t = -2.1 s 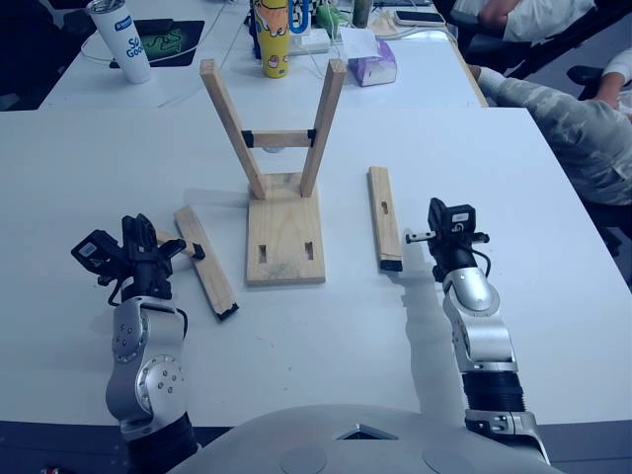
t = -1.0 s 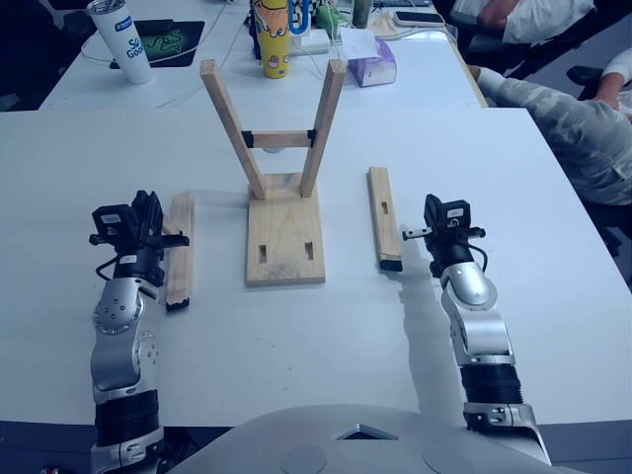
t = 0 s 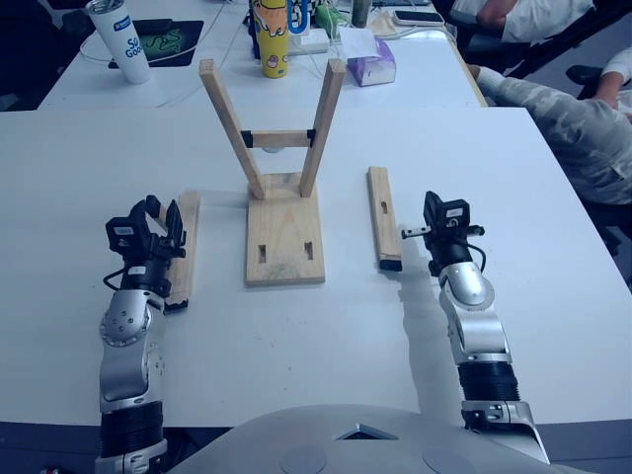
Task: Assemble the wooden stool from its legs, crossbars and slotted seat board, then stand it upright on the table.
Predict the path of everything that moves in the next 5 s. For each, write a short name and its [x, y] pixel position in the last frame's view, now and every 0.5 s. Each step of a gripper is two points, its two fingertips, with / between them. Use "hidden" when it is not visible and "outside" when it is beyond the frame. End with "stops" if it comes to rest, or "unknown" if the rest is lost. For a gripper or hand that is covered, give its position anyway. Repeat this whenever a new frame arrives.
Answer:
wooden leg with crossbar socket: [183, 252] [183, 252] [185, 250] [183, 247] [183, 247] [183, 247] [183, 243] [178, 210] [139, 125] [200, 95] [258, 73]
short wooden crossbar: [166, 220] [167, 219] [169, 222] [161, 218] [160, 218] [163, 217] [160, 215] [152, 191] [103, 119] [166, 86] [225, 65]
left gripper: [144, 199]/[174, 199] [93, 80]/[120, 80] [136, 153]/[148, 148] [112, 129]/[122, 124] [145, 206]/[155, 202] [181, 255]/[192, 252] [165, 258]/[198, 259] [160, 236]/[189, 236] [125, 168]/[160, 166] [176, 132]/[215, 139] [225, 107]/[265, 122]
right gripper: [427, 193]/[433, 193] [427, 192]/[433, 192] [428, 192]/[433, 192] [427, 188]/[433, 188] [429, 193]/[435, 193] [431, 194]/[437, 194] [429, 191]/[435, 191] [432, 164]/[439, 164] [433, 94]/[447, 96] [372, 78]/[388, 77] [326, 55]/[346, 52]

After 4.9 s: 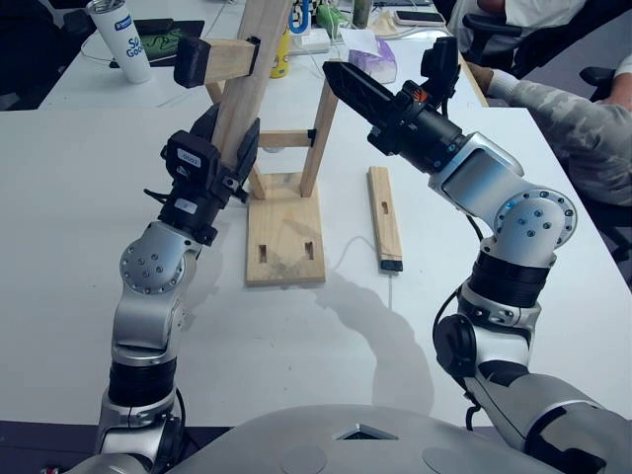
wooden seat board with two legs: [281, 195] [281, 195] [281, 195] [281, 195] [281, 195] [284, 189] [290, 174] [296, 159] stops
wooden leg with crossbar socket: [249, 71] [296, 81] [315, 90] [326, 100] [345, 108] [364, 115] [376, 119] [388, 124] [384, 140] [382, 149] [382, 142]
short wooden crossbar: [217, 60] [254, 84] [269, 99] [280, 112] [300, 111] [319, 114] [330, 128] [341, 141] [337, 158] [338, 150] [336, 150]
left gripper: [217, 103]/[259, 118] [256, 122]/[291, 141] [268, 134]/[301, 154] [276, 144]/[307, 165] [244, 193]/[279, 219] [230, 226]/[266, 255] [253, 222]/[284, 247] [276, 218]/[302, 239] [257, 194]/[288, 211] [252, 196]/[285, 210] [251, 195]/[284, 210]
right gripper: [323, 65]/[342, 62] [337, 14]/[363, 13] [339, 13]/[365, 13] [342, 20]/[366, 21] [365, 41]/[387, 42] [385, 57]/[404, 58] [391, 65]/[409, 68] [397, 74]/[415, 77] [389, 96]/[409, 100] [399, 104]/[418, 108] [394, 97]/[415, 104]

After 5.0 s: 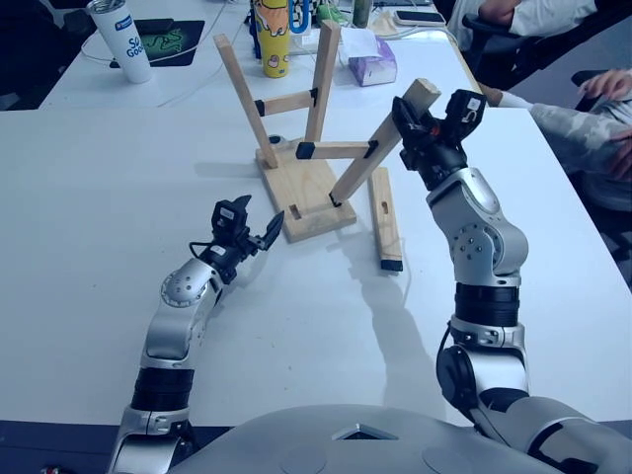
short wooden crossbar: [336, 150] [333, 160] [331, 166] stops
slotted wooden leg: [385, 218] [385, 218] [385, 218] [385, 218] [385, 218] hidden hidden [385, 25] [315, 53] [279, 77] [276, 87]
left gripper: [251, 195]/[284, 210] [251, 193]/[284, 208] [250, 193]/[283, 208] [248, 196]/[281, 210] [242, 186]/[276, 198] [231, 156]/[268, 165] [220, 126]/[261, 132] [240, 102]/[275, 98] [252, 57]/[278, 41] [244, 34]/[264, 16] [233, 34]/[248, 18]
right gripper: [394, 97]/[415, 104] [385, 99]/[415, 102] [424, 82]/[457, 79] [443, 118]/[463, 112] [373, 214]/[380, 208] outside outside [352, 5]/[400, 0] [319, 81]/[354, 53] [301, 128]/[328, 89] [298, 136]/[323, 98]

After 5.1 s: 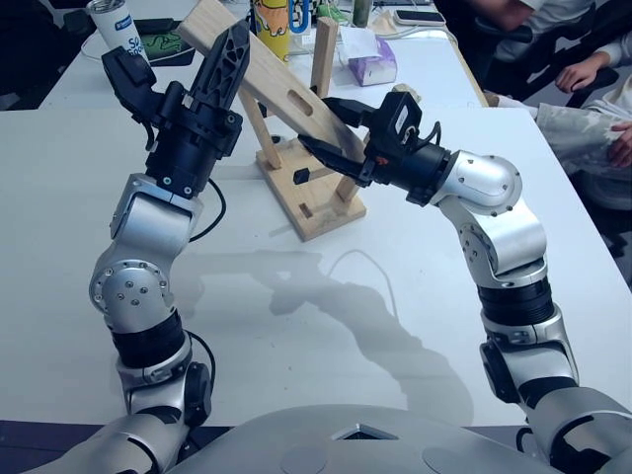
wooden seat board with two legs: [299, 155] [299, 155] [299, 155] [299, 155] [299, 155] [299, 155] [299, 153] [296, 152] [287, 151] [280, 150] [278, 152]
wooden leg with crossbar socket: [375, 145] [375, 145] [375, 145] [375, 145] [375, 145] [375, 145] [374, 146] [367, 148] [350, 151] [336, 153] [330, 153]
short wooden crossbar: [331, 166] [331, 166] [331, 166] [331, 166] [331, 166] [331, 166] [329, 165] [320, 164] [303, 163] [288, 163] [283, 165]
slotted wooden leg: [275, 87] [255, 106] [231, 111] [205, 107] [174, 126] [193, 152] [204, 167] [207, 173] [205, 173] [206, 171] [216, 166]
left gripper: [231, 35]/[246, 20] [213, 59]/[224, 47] [182, 68]/[190, 58] [142, 69]/[148, 58] [106, 100]/[108, 88] [135, 127]/[139, 118] [151, 142]/[157, 134] [158, 148]/[165, 140] [160, 147]/[169, 138] [164, 144]/[176, 135] [180, 136]/[196, 128]
right gripper: [297, 136]/[322, 98] [294, 138]/[318, 98] [321, 111]/[346, 84] [367, 63]/[395, 60] [398, 79]/[416, 82] [390, 91]/[405, 93] [380, 99]/[396, 102] [368, 106]/[388, 109] [353, 109]/[377, 113] [339, 111]/[366, 116] [330, 111]/[355, 114]

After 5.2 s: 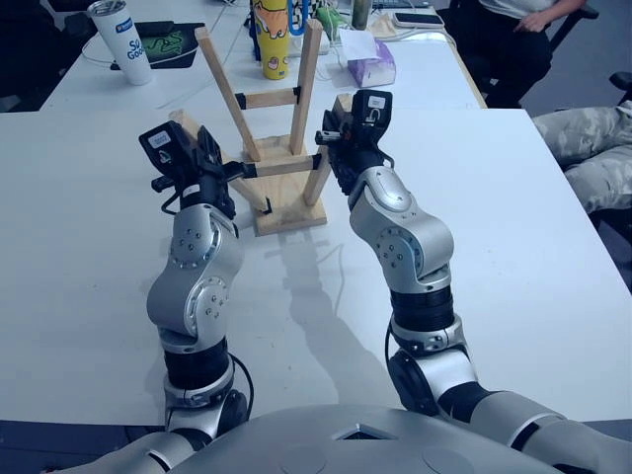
wooden seat board with two legs: [278, 152] [278, 149] [279, 145] [281, 143] [283, 141] [283, 141] [279, 137] [273, 137] [269, 145] [267, 147] [263, 147]
wooden leg with crossbar socket: [328, 153] [328, 151] [329, 149] [331, 148] [334, 148] [329, 148] [325, 148] [318, 148] [311, 150] [309, 151] [306, 149]
short wooden crossbar: [281, 166] [282, 162] [283, 158] [284, 155] [286, 153] [282, 153] [279, 152] [273, 152] [266, 158] [263, 160] [261, 161]
slotted wooden leg: [220, 164] [224, 159] [227, 154] [229, 148] [232, 143] [234, 144] [233, 140] [226, 141] [218, 150] [215, 154] [213, 159]
left gripper: [186, 133]/[203, 125] [190, 126]/[209, 120] [194, 119]/[213, 113] [197, 109]/[218, 105] [203, 102]/[225, 99] [208, 105]/[231, 103] [209, 102]/[233, 100] [203, 103]/[227, 102] [191, 115]/[215, 113] [185, 124]/[211, 118] [190, 145]/[217, 136]
right gripper: [327, 111]/[351, 113] [328, 108]/[353, 111] [329, 106]/[356, 109] [331, 104]/[359, 109] [335, 104]/[365, 111] [327, 107]/[357, 110] [324, 109]/[354, 112] [316, 111]/[345, 113] [304, 114]/[334, 113] [300, 115]/[331, 112] [296, 111]/[328, 108]

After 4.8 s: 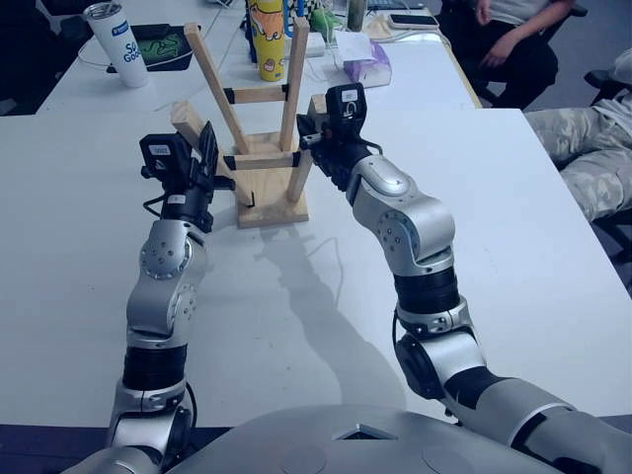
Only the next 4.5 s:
wooden seat board with two legs: [266, 147] [260, 147] [259, 146] [254, 148] [250, 149] [248, 150] [247, 150] [247, 150] [244, 149] [240, 148]
wooden leg with crossbar socket: [307, 151] [303, 146] [302, 145] [296, 149] [290, 153] [287, 154] [286, 154] [286, 154] [286, 148] [286, 140]
short wooden crossbar: [262, 161] [261, 161] [260, 160] [252, 163] [245, 166] [241, 167] [240, 167] [238, 168] [240, 165] [242, 162]
slotted wooden leg: [213, 156] [211, 163] [209, 163] [201, 163] [193, 162] [189, 162] [188, 161] [187, 161] [190, 162] [194, 163]
left gripper: [182, 131]/[209, 120] [203, 165]/[229, 159] [205, 164]/[232, 159] [185, 156]/[217, 152] [165, 147]/[202, 144] outside outside outside outside [102, 22]/[117, 14]
right gripper: [297, 115]/[329, 112] [293, 106]/[327, 104] [291, 105]/[325, 103] [295, 81]/[327, 78] [299, 58]/[328, 53] [296, 38]/[326, 34] [288, 21]/[323, 19] [280, 3]/[319, 3] outside outside

